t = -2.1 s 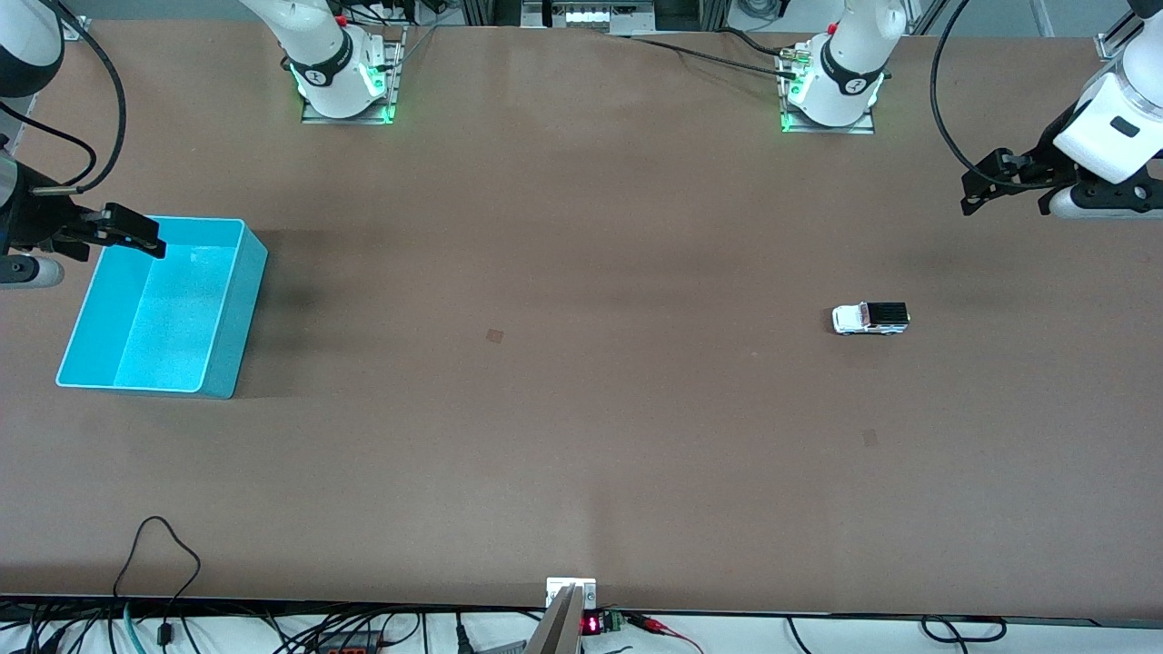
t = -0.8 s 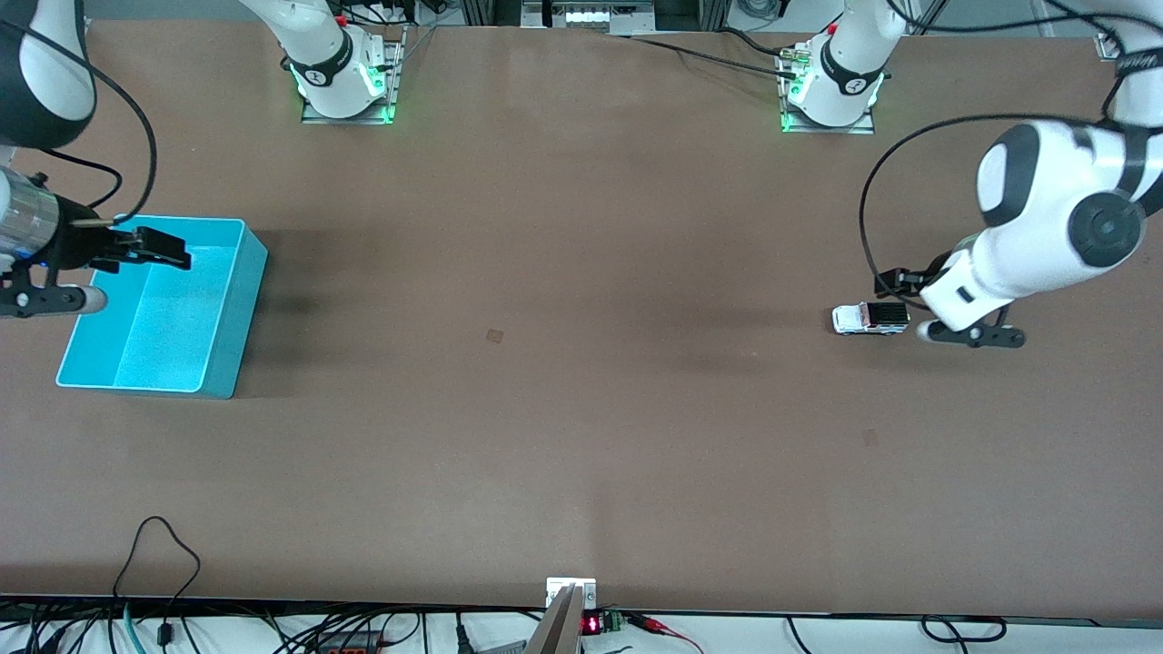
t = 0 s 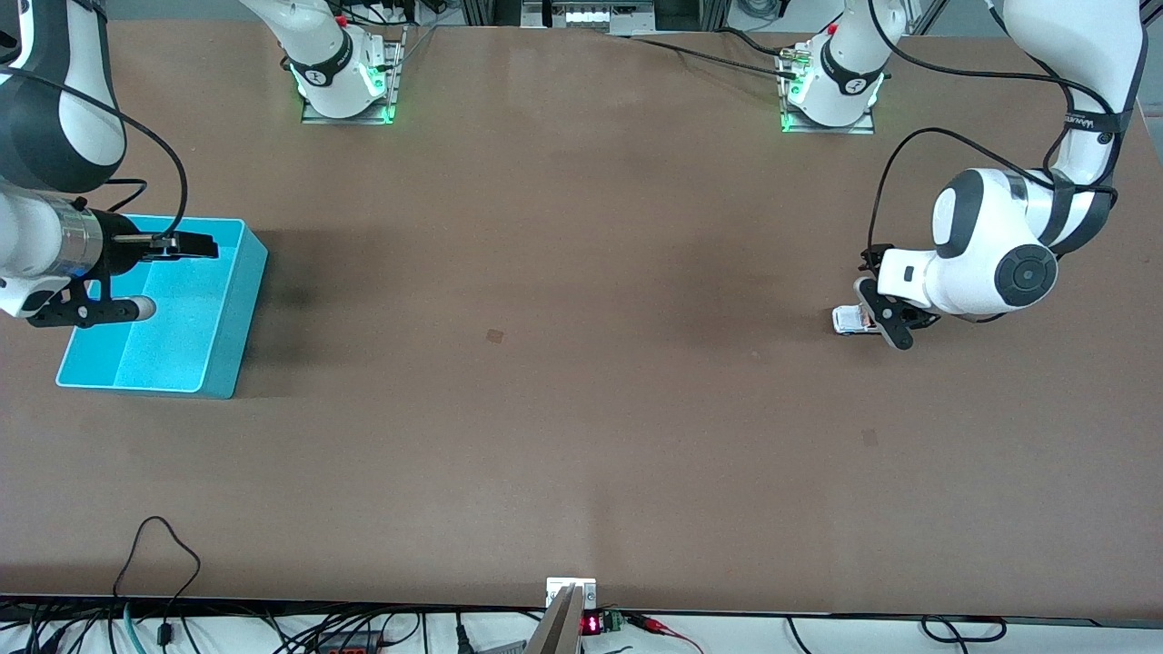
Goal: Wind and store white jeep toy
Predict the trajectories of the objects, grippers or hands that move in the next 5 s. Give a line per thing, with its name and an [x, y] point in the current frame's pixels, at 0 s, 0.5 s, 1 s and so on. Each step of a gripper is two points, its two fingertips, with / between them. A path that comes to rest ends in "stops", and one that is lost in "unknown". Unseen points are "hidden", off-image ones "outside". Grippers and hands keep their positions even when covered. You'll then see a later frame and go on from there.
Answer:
robot's left gripper: [861, 269]/[889, 309] [869, 281]/[880, 328] [873, 287]/[879, 333] [874, 289]/[880, 334] [878, 292]/[883, 336] [874, 294]/[878, 335] [877, 298]/[879, 333] stops
robot's right gripper: [152, 254]/[212, 251] [154, 252]/[214, 248] [154, 252]/[214, 248] [175, 257]/[234, 249] [209, 258]/[267, 247] [204, 263]/[263, 251] [219, 264]/[277, 248] [188, 269]/[247, 254] [162, 281]/[224, 269] stops

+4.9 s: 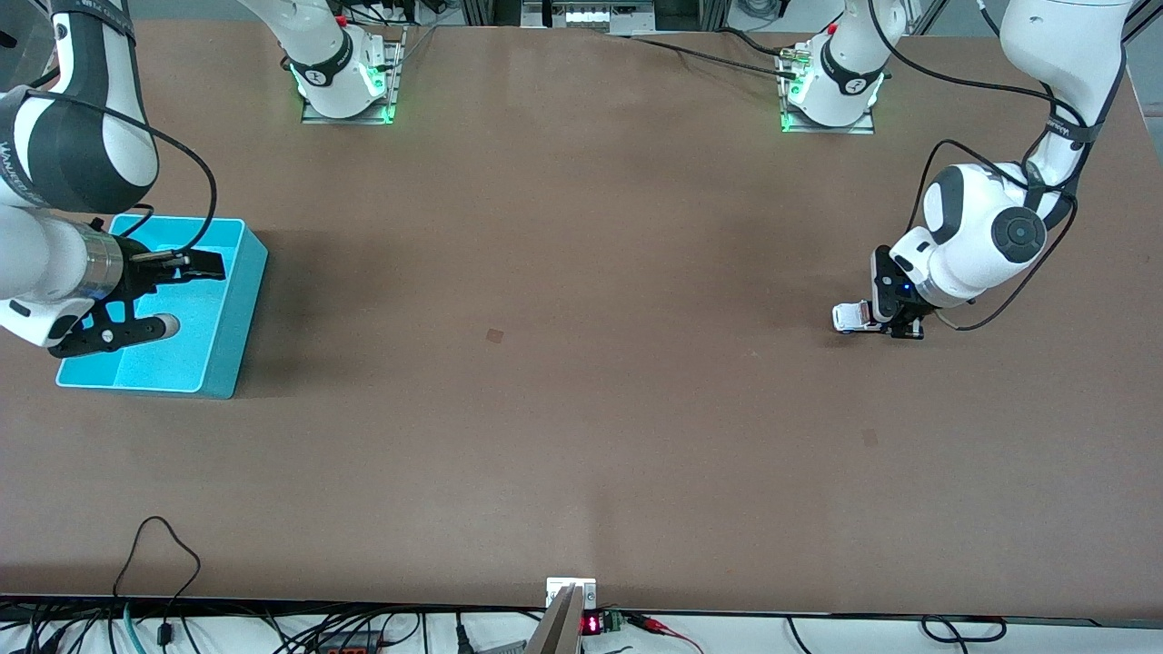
white jeep toy: [870, 318] [870, 318] [874, 323] [877, 324] [881, 325] [889, 325] [897, 325] [909, 325] [922, 325] [934, 325] [935, 325]
robot's left gripper: [880, 305]/[882, 329] [881, 306]/[883, 330] [885, 312]/[887, 336] [888, 312]/[892, 336] [889, 312]/[892, 336] [897, 312]/[901, 336] [907, 312]/[911, 336] [918, 312]/[922, 336] [932, 312]/[935, 336] [945, 313]/[948, 337] [958, 314]/[961, 338]
robot's right gripper: [157, 285]/[219, 272] [159, 286]/[221, 272] [156, 284]/[219, 271] [156, 284]/[219, 271] [154, 264]/[218, 249] stops

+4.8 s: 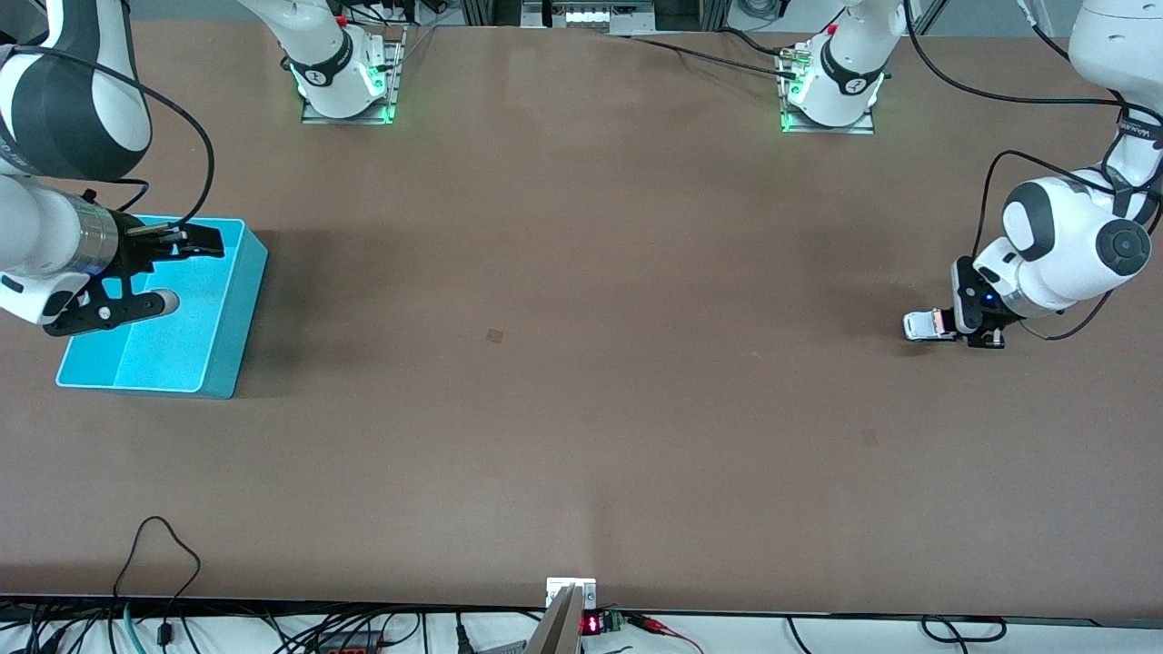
white jeep toy: [941, 325] [924, 325] [907, 325] [865, 325] [781, 326] [698, 327] [615, 328] [538, 329] [487, 329] [469, 331] [469, 331]
robot's left gripper: [951, 314]/[954, 337] [964, 314]/[968, 338] [954, 306]/[955, 349] [957, 296]/[954, 346] [935, 317]/[935, 366] [898, 320]/[905, 370] [878, 321]/[893, 372] [840, 321]/[868, 368] [845, 333]/[889, 368] [859, 341]/[912, 362] [919, 337]/[978, 345]
robot's right gripper: [153, 264]/[217, 250] [154, 264]/[218, 250] [155, 264]/[219, 250] [155, 264]/[219, 250] [156, 264]/[219, 250] [156, 264]/[219, 249] [156, 264]/[219, 249] [156, 264]/[219, 249] [155, 263]/[219, 249] [182, 265]/[241, 248] [280, 272]/[325, 237]

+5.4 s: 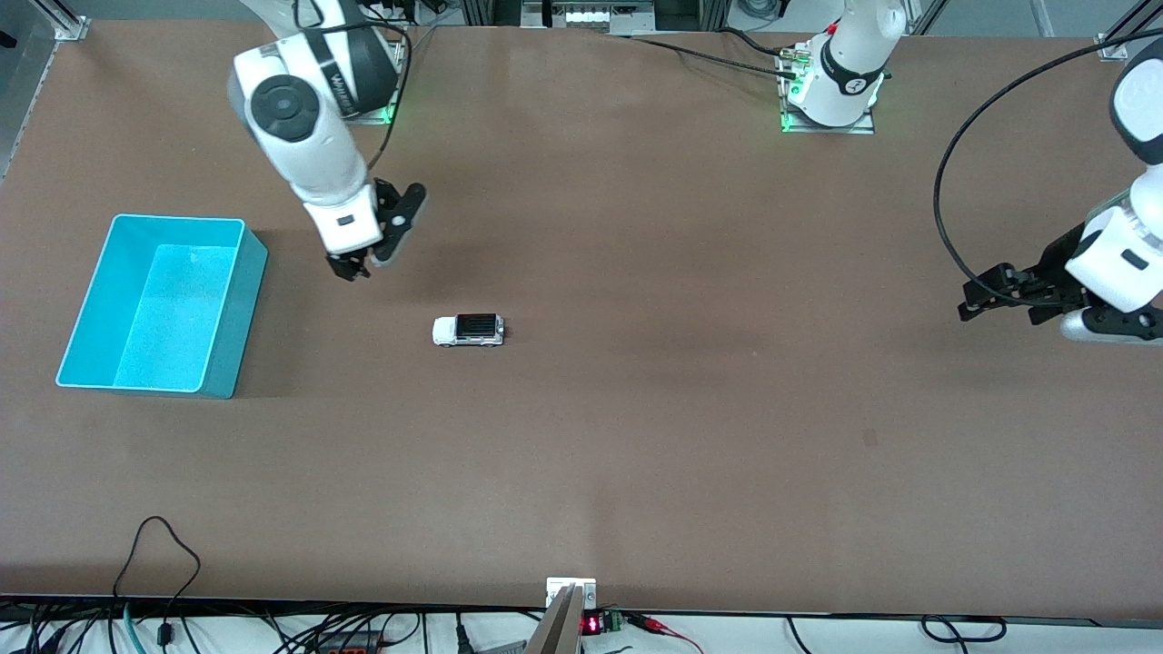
white jeep toy: [469, 331] [469, 331] [469, 331] [469, 331] [463, 335] [457, 339] [373, 332] [280, 324] [188, 316] [175, 302] [179, 289]
robot's left gripper: [962, 315]/[1025, 319] [980, 298]/[1045, 299] [982, 301]/[1047, 302] [974, 297]/[1039, 299] [976, 279]/[1044, 283] [977, 277]/[1044, 281] [974, 276]/[1041, 281] [971, 268]/[1037, 271] stops
robot's right gripper: [363, 273]/[389, 228] [433, 308]/[444, 264] [446, 330]/[454, 286] [455, 349]/[463, 305] [465, 344]/[469, 309] [455, 347]/[461, 324] [344, 354]/[365, 332] [223, 328]/[251, 316] [158, 313]/[188, 307] [163, 308]/[191, 303] [161, 283]/[188, 279]

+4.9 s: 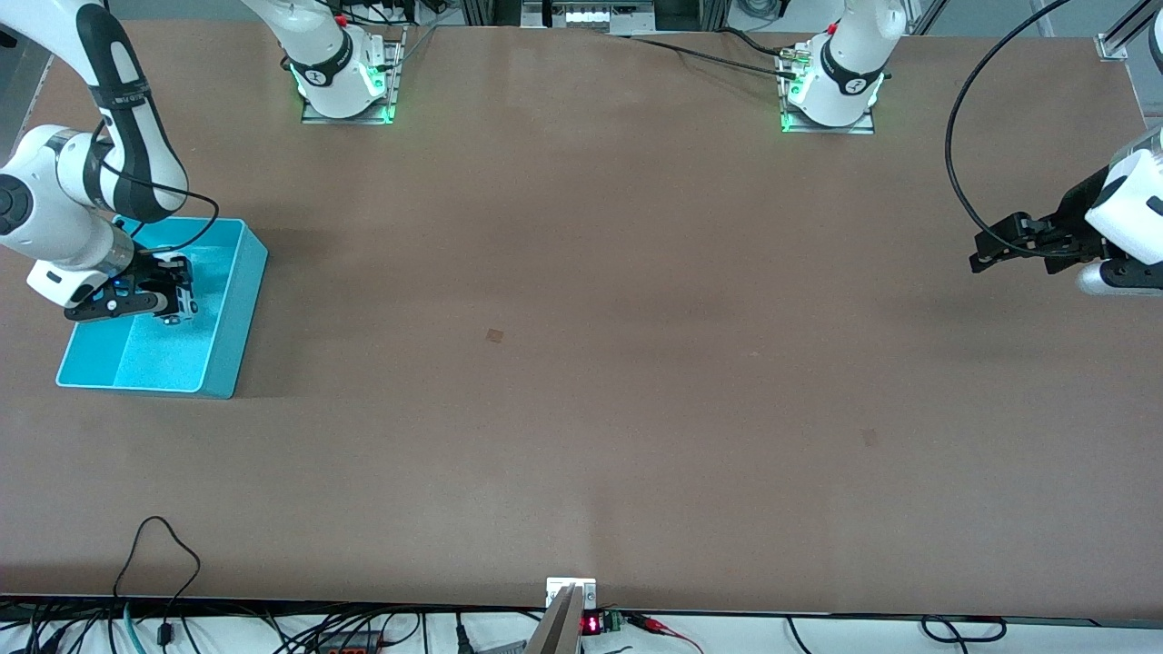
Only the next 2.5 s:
white jeep toy: [176, 291] [188, 283] [199, 275] stops
robot's right gripper: [159, 288]/[186, 284] [172, 273]/[198, 269] [187, 270]/[213, 267] [184, 275]/[212, 272] [164, 280]/[213, 275] [118, 303]/[176, 295]

